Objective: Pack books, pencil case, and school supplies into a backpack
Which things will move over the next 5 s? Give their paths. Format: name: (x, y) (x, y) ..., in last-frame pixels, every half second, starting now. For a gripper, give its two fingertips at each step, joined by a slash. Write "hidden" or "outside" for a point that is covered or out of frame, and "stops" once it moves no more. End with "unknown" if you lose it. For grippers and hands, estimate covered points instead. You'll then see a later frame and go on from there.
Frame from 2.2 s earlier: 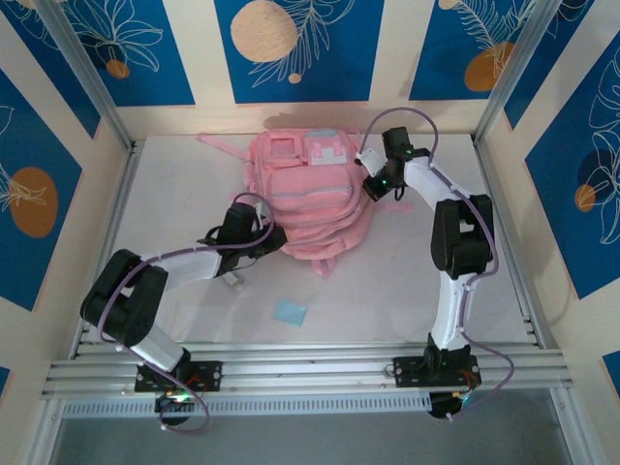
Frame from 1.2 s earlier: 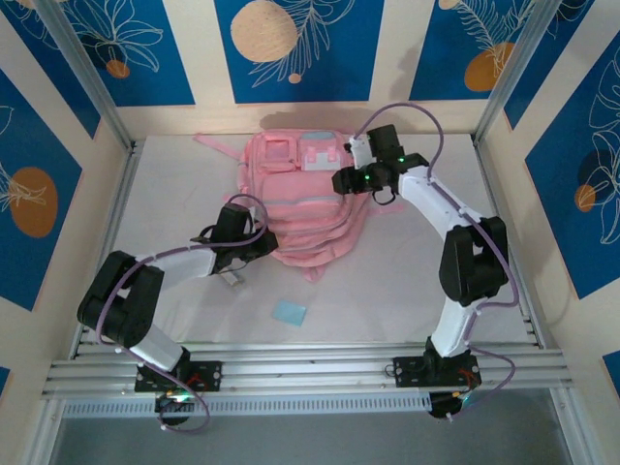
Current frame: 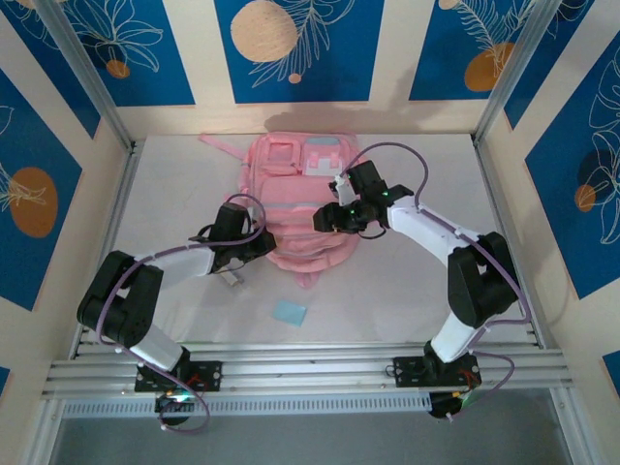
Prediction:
pink backpack: (303, 201) (304, 201) (304, 201) (311, 205) (320, 208) (328, 212) (333, 213) stops
robot's left gripper: (276, 241)/(276, 241) (276, 240)/(276, 240) (275, 241)/(275, 241) (269, 243)/(270, 243) (269, 239)/(269, 239) (271, 231)/(271, 231) (273, 222)/(273, 222) (270, 225)/(277, 222) (269, 225)/(280, 223) (294, 240)/(304, 240) (310, 240)/(324, 242)
robot's right gripper: (322, 220)/(337, 221) (344, 200)/(361, 200) (329, 198)/(344, 197) (325, 221)/(341, 219) (318, 232)/(332, 233) (310, 235)/(322, 242) (306, 232)/(315, 242) (320, 231)/(332, 239) (338, 228)/(356, 239) (344, 223)/(350, 228) (340, 219)/(340, 220)

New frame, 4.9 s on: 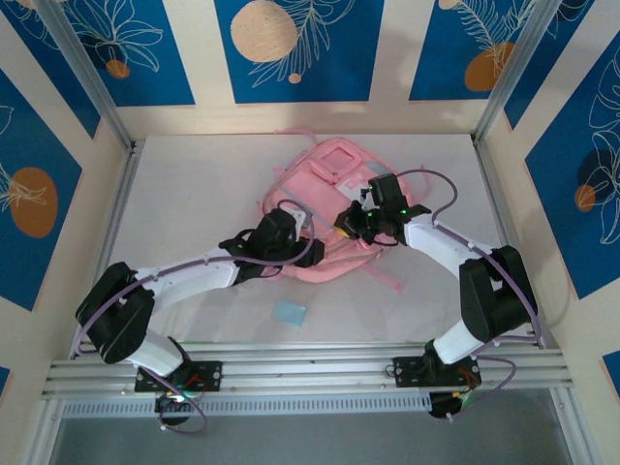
robot's left gripper: (310, 244)/(323, 246) (309, 236)/(325, 237) (316, 235)/(317, 235) (308, 240)/(308, 240) (298, 233)/(298, 233) (327, 248)/(327, 248) (342, 248)/(342, 248) (342, 249)/(342, 249) (342, 250)/(342, 250) (308, 248)/(308, 248) (284, 227)/(285, 227)
robot's right gripper: (341, 220)/(341, 221) (335, 216)/(336, 216) (339, 215)/(340, 216) (345, 218)/(345, 219) (356, 214)/(357, 215) (374, 188)/(385, 196) (371, 214)/(381, 225) (357, 223)/(366, 235) (360, 227)/(360, 227) (369, 225)/(369, 225) (367, 222)/(367, 222)

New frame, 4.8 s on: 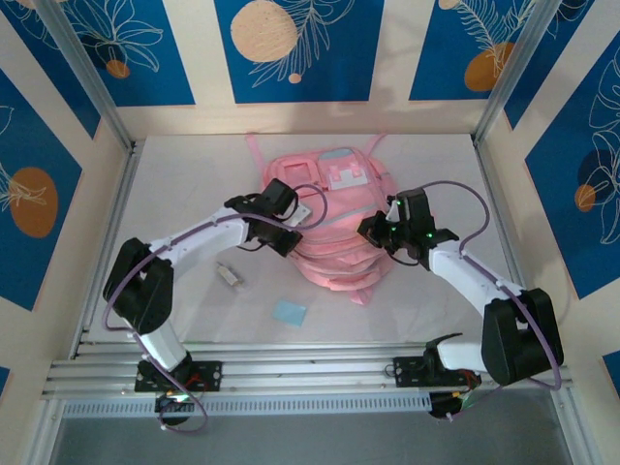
robot's left gripper: (290, 240)/(290, 241) (283, 214)/(284, 214) (249, 198)/(280, 211) (248, 222)/(278, 226) (240, 261)/(268, 261) stops
robot's right gripper: (368, 223)/(369, 223) (363, 217)/(363, 217) (340, 220)/(353, 223) (310, 284)/(324, 285) (302, 305)/(315, 304) (304, 303)/(310, 302) (302, 296)/(302, 296) (292, 295)/(302, 294) (296, 301)/(309, 299) (293, 301)/(300, 299) (291, 305)/(307, 302)

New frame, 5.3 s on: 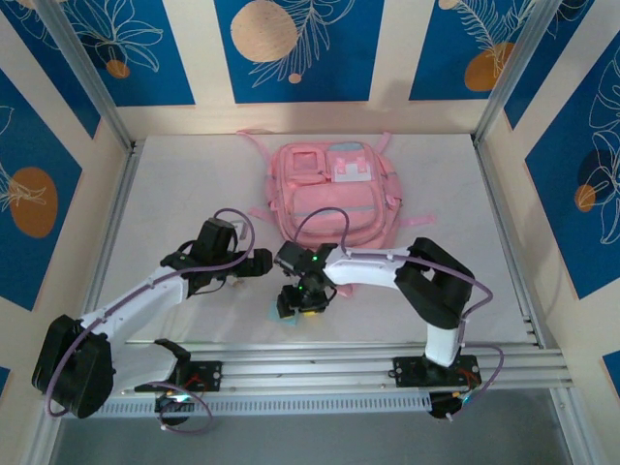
light blue sticky note pad: (285, 313) (282, 319) (289, 307) (296, 294) (296, 294) (296, 293) (296, 292) (294, 291) (293, 281) (298, 253) (313, 241)
robot's left gripper: (238, 258)/(268, 256) (235, 260)/(265, 258) (235, 263)/(263, 262) (254, 294)/(273, 290) (266, 301)/(281, 295) (275, 302)/(288, 296) (277, 299)/(292, 293) (294, 292)/(304, 288) (292, 284)/(292, 284) (297, 251)/(298, 251) (314, 243)/(314, 243)
robot's right gripper: (289, 307)/(307, 304) (299, 305)/(300, 305) (309, 290)/(310, 290) (316, 284)/(317, 284) (316, 283)/(316, 283) (316, 282)/(316, 282) (315, 281)/(315, 281) (311, 282)/(312, 282) (306, 278)/(310, 277) (320, 245)/(336, 249) (321, 240)/(331, 243)

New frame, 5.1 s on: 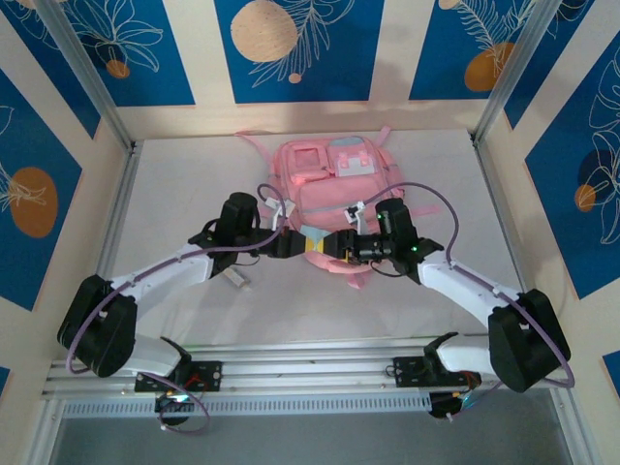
light blue sticky note pad: (315, 239) (317, 242) (375, 223) (391, 225) (391, 228) (377, 220) (362, 211) (347, 203) (346, 205) hidden hidden
robot's left gripper: (314, 243)/(314, 243) (314, 245)/(315, 245) (307, 218)/(321, 223) (327, 212)/(343, 227) (333, 218)/(338, 223) (338, 210)/(338, 210) (340, 206)/(340, 206) (334, 194)/(334, 194) (327, 194)/(327, 194) (269, 213)/(302, 222) (216, 267)/(249, 258)
robot's right gripper: (322, 239)/(331, 243) (327, 235)/(328, 235) (389, 222)/(389, 222) (409, 227)/(409, 227) (408, 229)/(408, 229) (398, 230)/(398, 230) (370, 209)/(370, 209) (355, 191)/(360, 199) (374, 193)/(386, 204) (367, 200)/(390, 217) (349, 211)/(374, 223)

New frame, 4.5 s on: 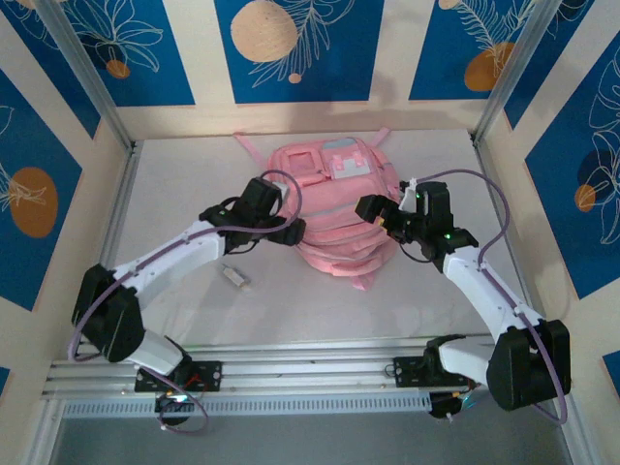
small grey and white glue bottle: (235, 277) (235, 277) (235, 277) (235, 277) (236, 277) (236, 276) (238, 272) (255, 252) (279, 237) (292, 233) (345, 218)
robot's left gripper: (264, 216)/(297, 224) (214, 270)/(247, 260) (218, 281)/(247, 269) (225, 272)/(241, 264) (228, 252)/(249, 243) (225, 270)/(247, 262) (227, 272)/(240, 267) (246, 234)/(257, 227) (271, 226)/(280, 219) (274, 235)/(293, 217) (279, 204)/(308, 203)
robot's right gripper: (366, 200)/(389, 216) (347, 212)/(372, 225) (330, 222)/(357, 229) (311, 232)/(339, 233) (295, 243)/(324, 241) (295, 243)/(323, 241) (297, 244)/(326, 241) (288, 243)/(313, 238) (279, 245)/(296, 242) (287, 239)/(291, 239) (343, 227)/(347, 228)

